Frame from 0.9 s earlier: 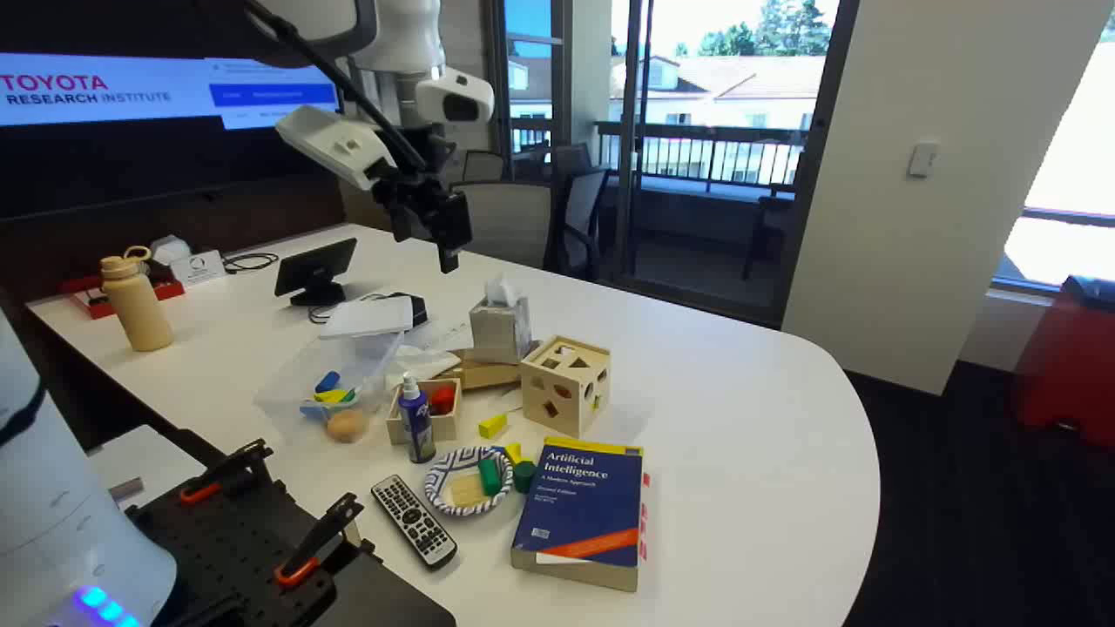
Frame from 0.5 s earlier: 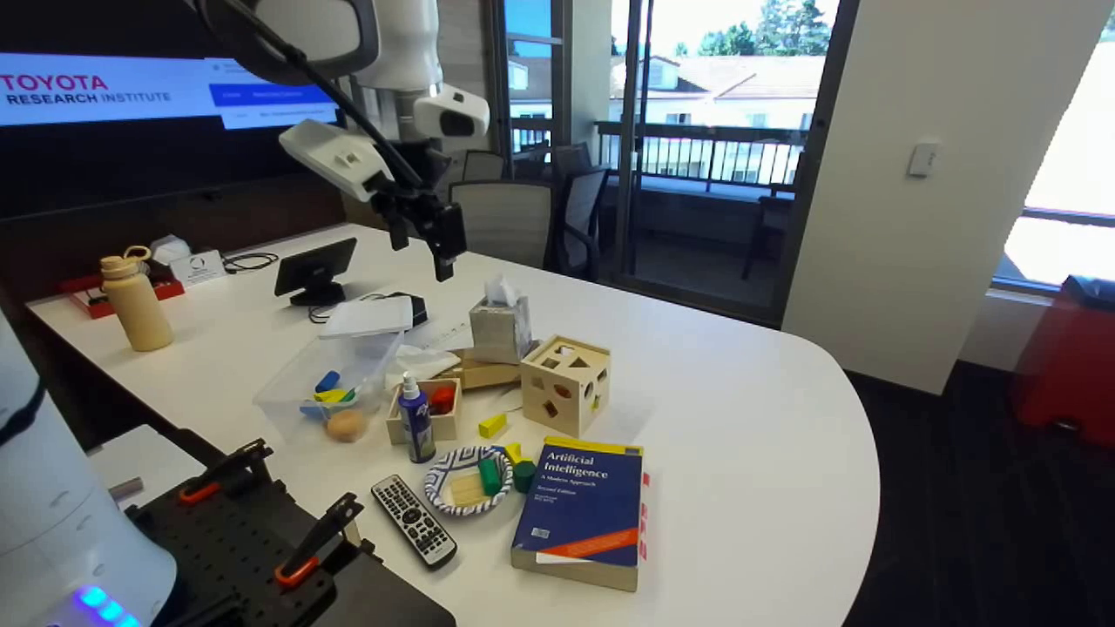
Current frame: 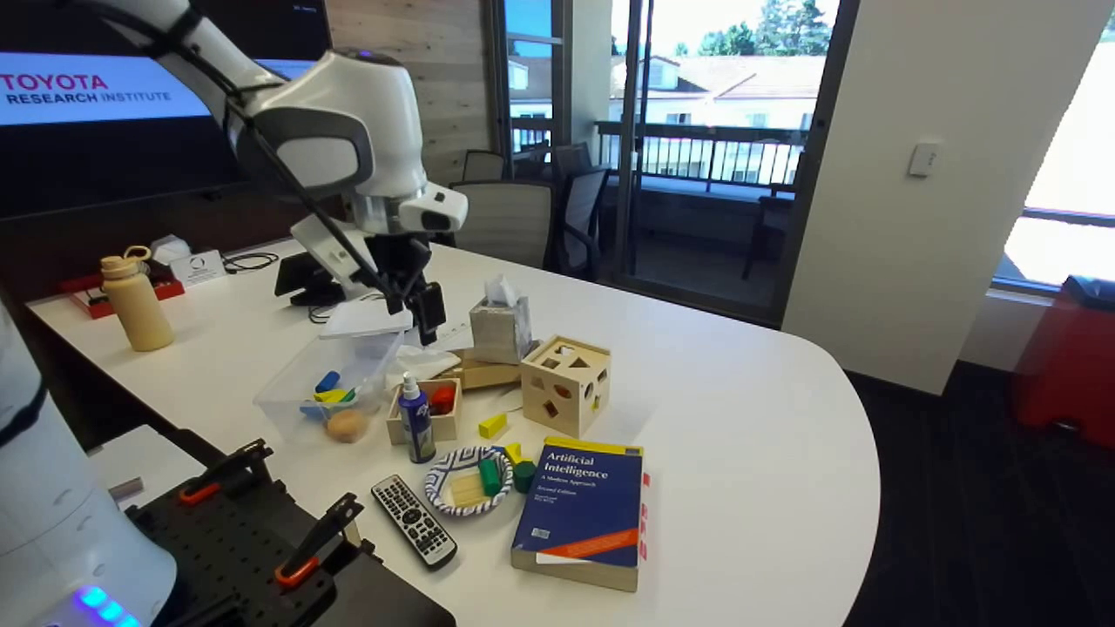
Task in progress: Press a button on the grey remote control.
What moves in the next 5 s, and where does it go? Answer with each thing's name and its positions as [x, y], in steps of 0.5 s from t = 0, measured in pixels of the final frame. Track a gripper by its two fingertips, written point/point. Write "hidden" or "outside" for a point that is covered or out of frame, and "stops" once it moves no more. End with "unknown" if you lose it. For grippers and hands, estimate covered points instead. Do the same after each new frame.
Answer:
gripper: [431, 339]/[398, 311] [429, 386]/[418, 371] [422, 422]/[422, 421] [413, 457]/[413, 457] [416, 477]/[416, 477] [417, 497]/[417, 496] [413, 508]/[413, 508] [415, 512]/[415, 512] [418, 512]/[418, 511] stops

